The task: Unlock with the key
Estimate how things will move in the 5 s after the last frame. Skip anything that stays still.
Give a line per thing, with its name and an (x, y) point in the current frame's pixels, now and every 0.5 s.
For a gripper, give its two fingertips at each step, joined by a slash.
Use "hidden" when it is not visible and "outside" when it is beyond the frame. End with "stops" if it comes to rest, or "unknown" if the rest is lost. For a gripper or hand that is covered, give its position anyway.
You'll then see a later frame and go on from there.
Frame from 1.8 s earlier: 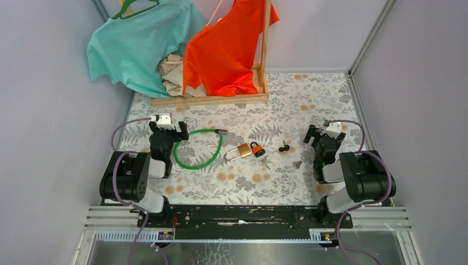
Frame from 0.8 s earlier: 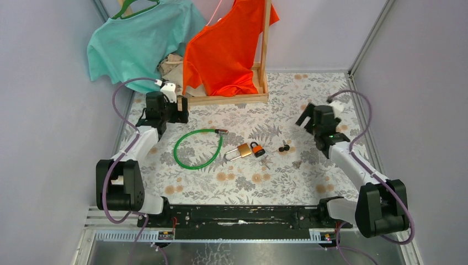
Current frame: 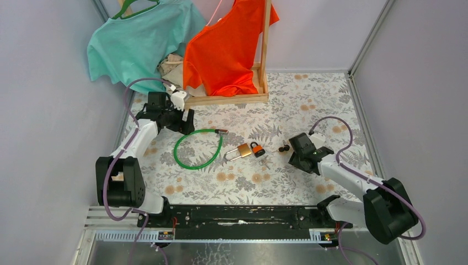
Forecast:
small silver keys: hidden hidden hidden hidden (240, 147) (236, 145) (230, 142) stops
robot's left gripper: (179, 122)/(194, 128) (183, 127)/(196, 133) (185, 129)/(197, 135) (189, 132)/(200, 139) (217, 136)/(223, 146) (223, 137)/(224, 149) (225, 132)/(224, 146) (224, 140)/(224, 141) (225, 141)/(224, 146) (225, 144)/(225, 144) (225, 148)/(225, 148)
robot's right gripper: (294, 161)/(303, 166) (295, 161)/(300, 163) (297, 160)/(297, 160) (284, 152)/(284, 152) (249, 141)/(249, 141) (237, 146)/(237, 146) (231, 140)/(231, 140) (230, 139)/(230, 139) (230, 138)/(230, 138) (230, 133)/(231, 141) (238, 127)/(243, 121)

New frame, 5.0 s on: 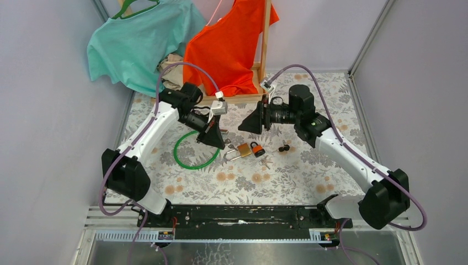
small silver keys: (228, 143) (230, 144) (228, 147) (228, 150) (226, 152) (225, 154) (229, 149) (236, 142) (239, 137) (240, 134) (241, 132)
robot's left gripper: (225, 148)/(225, 148) (227, 150)/(227, 150) (227, 151)/(227, 151) (226, 152)/(226, 152) (225, 152)/(225, 152) (225, 152)/(225, 152) (220, 142)/(219, 149) (206, 124)/(210, 136) (209, 119)/(211, 133) (213, 127)/(213, 129) (210, 123)/(210, 125)
robot's right gripper: (238, 128)/(243, 122) (234, 145)/(235, 136) (228, 150)/(228, 145) (225, 144)/(226, 137) (225, 145)/(225, 144) (226, 147)/(226, 144) (230, 142)/(230, 142) (237, 137)/(237, 137) (243, 132)/(243, 132) (242, 132)/(242, 132) (245, 128)/(245, 128)

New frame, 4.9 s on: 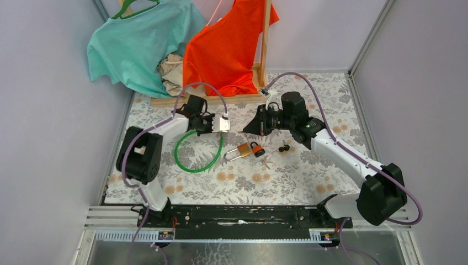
green cable lock: (200, 151) (204, 145) (210, 139) (215, 139) (215, 143) (214, 142) stops
small silver keys: (241, 133) (241, 130) (240, 129) (238, 128) (238, 126) (238, 128) (238, 128) (238, 128) (238, 127) (236, 127) (232, 128)
robot's left gripper: (212, 129)/(212, 130) (208, 118)/(208, 120) (211, 118)/(211, 120) (216, 116)/(216, 118) (217, 121)/(218, 123) (217, 121)/(217, 122) stops
robot's right gripper: (244, 129)/(244, 129) (245, 121)/(245, 121) (239, 125)/(239, 125) (239, 123)/(239, 123) (237, 120)/(237, 120) (236, 123)/(236, 123) (238, 123)/(238, 123) (238, 123)/(238, 123) (237, 122)/(237, 122) (236, 122)/(236, 122) (231, 124)/(231, 124)

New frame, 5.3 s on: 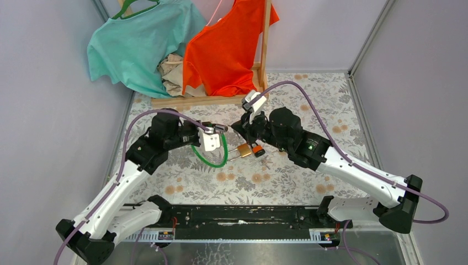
green cable lock: (210, 145) (218, 144) (220, 146) (221, 148) (222, 150) (221, 150) (221, 149) (219, 147) (216, 148) (222, 145) (222, 142)
small silver keys: (233, 130) (236, 133) (237, 136) (236, 138) (236, 139) (237, 138) (237, 138) (236, 136) (235, 135) (237, 132) (237, 127)
robot's right gripper: (233, 125)/(233, 125) (239, 131)/(239, 131) (240, 133)/(240, 133) (240, 136)/(240, 136) (236, 135)/(236, 135) (237, 135)/(237, 135) (238, 134)/(238, 134) (238, 132)/(238, 132) (235, 132)/(235, 132) (227, 143)/(240, 127) (229, 150)/(239, 137)

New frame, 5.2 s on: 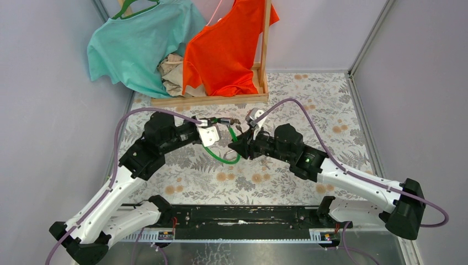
green cable lock: (222, 141) (221, 146) (219, 150) (216, 152) (213, 154) (212, 155) (211, 156) (207, 154) (204, 149) (205, 142) hidden
small silver keys: (238, 124) (238, 130) (238, 135) (238, 135) (239, 135) (239, 135) (239, 135) (237, 135) hidden hidden hidden
robot's left gripper: (218, 120)/(219, 122) (224, 115)/(229, 136) (229, 137)/(230, 142) (227, 140)/(227, 145) (225, 139)/(225, 144) (224, 140)/(224, 145) (224, 140)/(224, 145) (221, 139)/(221, 144) (215, 135)/(216, 140) (216, 129)/(217, 134) (215, 122)/(216, 127)
robot's right gripper: (229, 144)/(232, 140) (232, 147)/(233, 145) (231, 151)/(232, 149) (238, 151)/(244, 134) (239, 131)/(242, 123) (238, 134)/(239, 128) (237, 134)/(237, 132) (234, 132)/(234, 132) (229, 130)/(229, 130) (230, 127)/(230, 127) (231, 123)/(231, 123)

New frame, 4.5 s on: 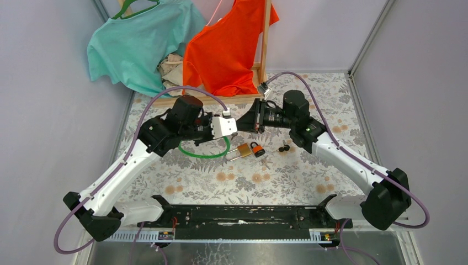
green cable lock: (205, 142) hidden hidden (223, 129) (229, 138) (227, 140) (233, 149) (237, 160) (239, 163) stops
small silver keys: hidden hidden hidden (243, 110) (242, 110) (232, 102) (227, 107) (231, 120) (238, 125) stops
robot's left gripper: (216, 129)/(217, 134) (215, 122)/(216, 126) (216, 114)/(217, 118) (223, 105)/(224, 111) (231, 120)/(233, 125) (227, 116)/(229, 120) (217, 134)/(220, 136) (221, 135)/(223, 138) (232, 140)/(233, 143) (233, 138)/(235, 140) (226, 135)/(228, 137)
robot's right gripper: (230, 127)/(230, 127) (231, 123)/(231, 123) (233, 118)/(233, 118) (240, 122)/(244, 120) (238, 136)/(241, 126) (241, 132)/(241, 132) (252, 137)/(252, 137) (252, 138)/(253, 137) (255, 163)/(257, 162) (260, 166)/(264, 165) (259, 161)/(266, 159)

